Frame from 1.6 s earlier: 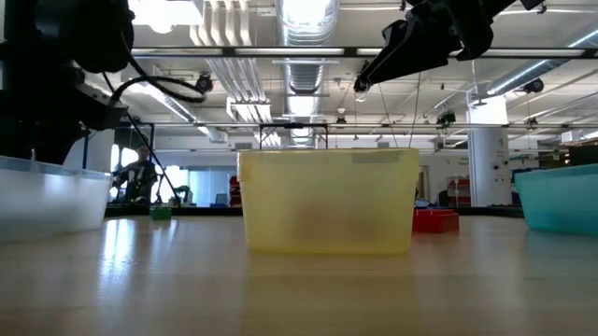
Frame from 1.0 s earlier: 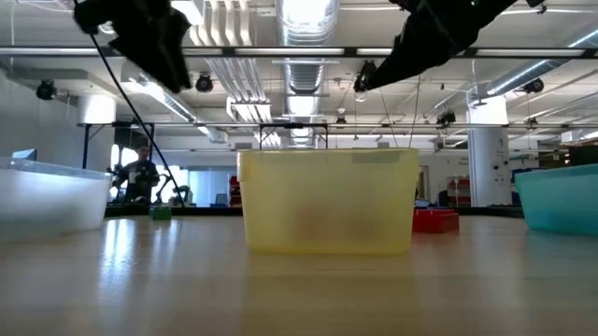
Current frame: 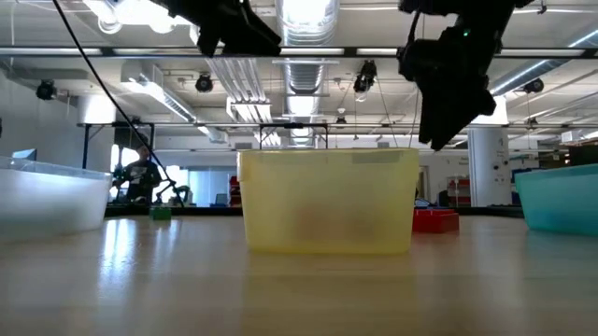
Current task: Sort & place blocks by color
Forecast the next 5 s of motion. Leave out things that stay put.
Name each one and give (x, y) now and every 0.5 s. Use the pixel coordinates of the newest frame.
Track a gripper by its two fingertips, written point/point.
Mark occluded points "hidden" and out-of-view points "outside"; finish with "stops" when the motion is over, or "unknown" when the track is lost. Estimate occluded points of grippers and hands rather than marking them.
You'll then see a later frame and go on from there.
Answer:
red block: hidden hidden hidden hidden hidden (410, 181) (373, 117) (364, 142) (357, 168) (351, 227) hidden
robot's left gripper: (278, 41)/(279, 50) (268, 48)/(271, 59) (261, 46)/(266, 57) (261, 46)/(266, 57) (261, 47)/(266, 57) (260, 48)/(266, 59) (261, 48)/(266, 59) (260, 50)/(265, 61) (259, 53)/(264, 63) (259, 53)/(264, 63) (252, 68)/(256, 77)
robot's right gripper: (422, 143)/(433, 149) (416, 187)/(430, 188) (403, 208)/(422, 206) (400, 226)/(417, 222) (403, 224)/(411, 222) (399, 178)/(406, 179) (369, 118)/(375, 124) (351, 114)/(349, 121) (355, 181)/(351, 184) (352, 177)/(346, 181) (384, 132)/(376, 133)

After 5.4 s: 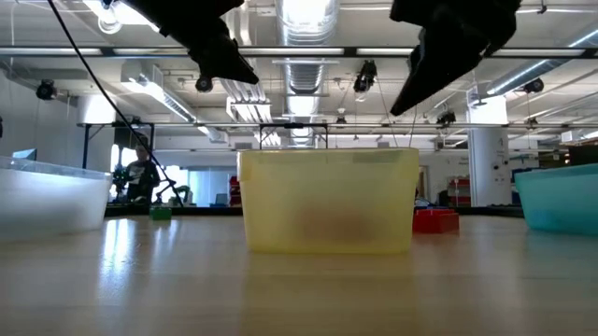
long red block: (434, 221) (434, 221) (434, 221) (434, 221) (441, 220) (398, 155) (336, 124) (332, 158) (332, 175) hidden hidden
robot's right gripper: (397, 110)/(393, 114) (461, 161)/(439, 158) (459, 200)/(436, 194) (448, 219)/(424, 213) (450, 232)/(434, 228) (408, 163)/(402, 162) (339, 123)/(338, 126) (329, 166)/(329, 166) (327, 181)/(327, 180) (326, 175)/(325, 174) (345, 128)/(346, 129)

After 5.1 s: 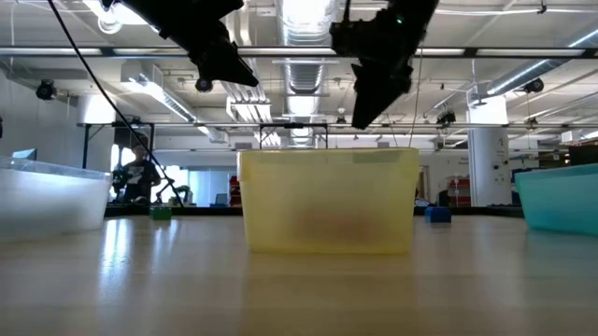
blue block: (438, 215) (438, 215) (438, 215) (438, 215) (438, 215) (435, 215) (431, 186) (448, 148) (523, 128) (577, 135) (596, 159)
robot's right gripper: (355, 128)/(360, 129) (408, 162)/(427, 162) (427, 190)/(452, 187) (426, 212)/(457, 206) (430, 222)/(452, 218) (432, 219)/(446, 216) (420, 192)/(433, 190) (435, 149)/(449, 149) (509, 117)/(527, 120) outside outside

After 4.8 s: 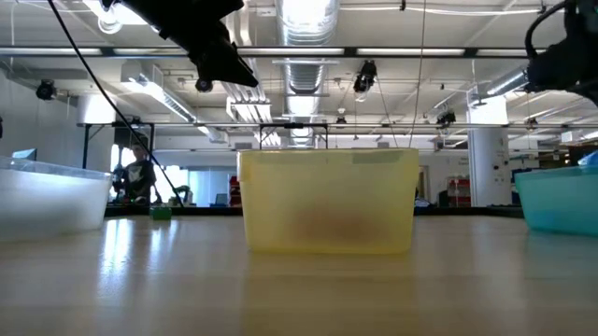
green block: (161, 213) (161, 213) (161, 213) (161, 213) (161, 213) (161, 213) (161, 213) (159, 213) (154, 213) (149, 213) (136, 183)
robot's left gripper: (250, 73)/(255, 82) (250, 73)/(255, 82) (250, 73)/(255, 82) (250, 73)/(255, 82) (250, 74)/(256, 82) (237, 97)/(248, 102) (169, 167)/(186, 173) (151, 201)/(169, 208) (146, 207)/(165, 214) (141, 212)/(151, 217) (170, 184)/(180, 188)
robot's right gripper: outside outside outside outside outside (476, 72)/(491, 79) (444, 45)/(456, 47) (440, 41)/(452, 41) (441, 43)/(452, 42) (441, 43)/(452, 43) (444, 54)/(455, 52)

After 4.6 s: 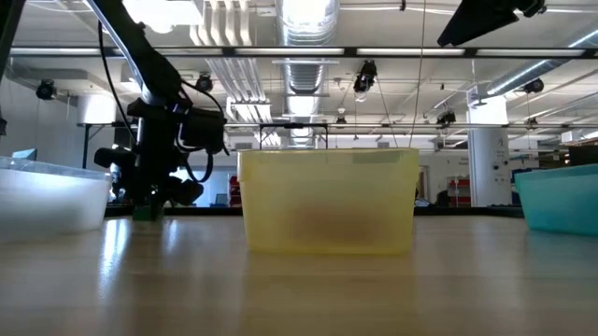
green block: (148, 213) (133, 175) (118, 137) (77, 146) (37, 155) (18, 172) (29, 202) (36, 220) stops
robot's left gripper: (141, 212)/(151, 217) (182, 172)/(190, 175) (133, 132)/(122, 131) (8, 116)/outside outside (17, 150)/(29, 152) (21, 154)/(40, 157) (44, 157)/(52, 157) (193, 75)/(185, 66) (210, 68)/(210, 68) (186, 73)/(186, 73)
robot's right gripper: (441, 45)/(452, 44) (444, 53)/(455, 52) (444, 54)/(455, 52) (444, 54)/(455, 52) (444, 55)/(455, 52) (445, 55)/(454, 52) (445, 55)/(454, 51) (444, 53)/(453, 49) (433, 63)/(442, 58) (385, 68)/(386, 63) (409, 78)/(404, 79)

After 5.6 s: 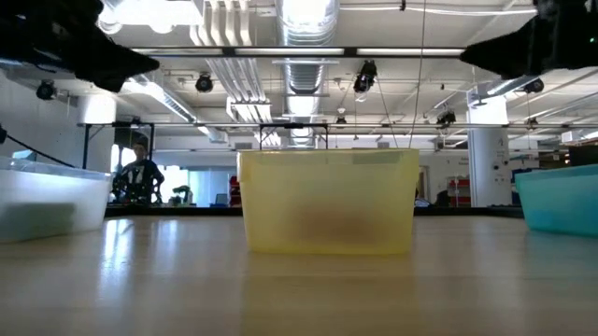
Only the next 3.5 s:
robot's left gripper: (159, 69)/(159, 69) (148, 67)/(148, 67) (153, 77)/(153, 77) (154, 84)/(154, 84) (156, 92)/(156, 92) (157, 99)/(157, 99) (157, 105)/(157, 104) (157, 105)/(157, 105)
robot's right gripper: (460, 66)/(454, 70) (471, 69)/(462, 74) (478, 76)/(462, 85) stops

